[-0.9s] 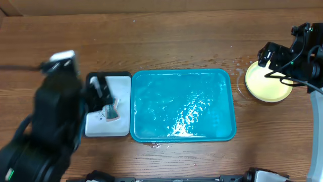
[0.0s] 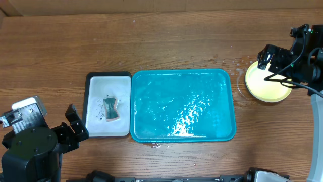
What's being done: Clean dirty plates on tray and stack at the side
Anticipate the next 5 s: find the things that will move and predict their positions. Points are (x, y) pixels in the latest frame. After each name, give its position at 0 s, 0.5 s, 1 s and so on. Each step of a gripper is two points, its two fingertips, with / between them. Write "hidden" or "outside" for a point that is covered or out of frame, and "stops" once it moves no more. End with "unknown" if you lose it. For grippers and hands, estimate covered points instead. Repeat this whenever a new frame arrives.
robot's right gripper: (257, 57)/(286, 65) (257, 57)/(286, 65) (255, 60)/(284, 68) (254, 60)/(283, 68) (244, 36)/(275, 38) (229, 79)/(259, 71) (228, 106)/(258, 95) (222, 107)/(249, 96) (228, 102)/(255, 96) (224, 106)/(250, 100) (224, 106)/(250, 100)

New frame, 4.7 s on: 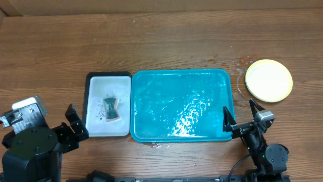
robot's left gripper: (33, 122)/(72, 107) (33, 122)/(72, 107) (33, 122)/(72, 107) (36, 98)/(80, 91) (73, 76)/(114, 85) (84, 97)/(116, 99) (83, 99)/(113, 100) (86, 100)/(114, 101) (94, 108)/(120, 107) stops

